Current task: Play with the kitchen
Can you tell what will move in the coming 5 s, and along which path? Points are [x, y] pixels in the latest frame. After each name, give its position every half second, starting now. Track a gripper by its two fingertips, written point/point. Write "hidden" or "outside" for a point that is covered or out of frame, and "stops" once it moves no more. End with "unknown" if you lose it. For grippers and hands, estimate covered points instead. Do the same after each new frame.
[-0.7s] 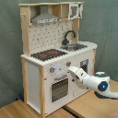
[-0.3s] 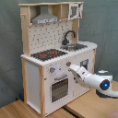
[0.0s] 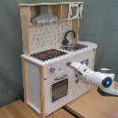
gripper: [71, 67]/[75, 74] [74, 62]/[79, 69] [76, 56]/[81, 63] [78, 50]/[83, 56] [79, 43]/[85, 50] [80, 38]/[86, 44] [80, 32]/[87, 37] [83, 24]/[90, 29] [87, 15]/[94, 21] [91, 9]/[99, 16] [92, 6]/[100, 14]

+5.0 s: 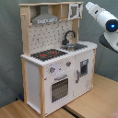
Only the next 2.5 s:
gripper: [92, 6]/[100, 14] [94, 3]/[101, 12] [91, 4]/[98, 13] [87, 6]/[93, 14] [83, 5]/[89, 14] [79, 7]/[85, 15]

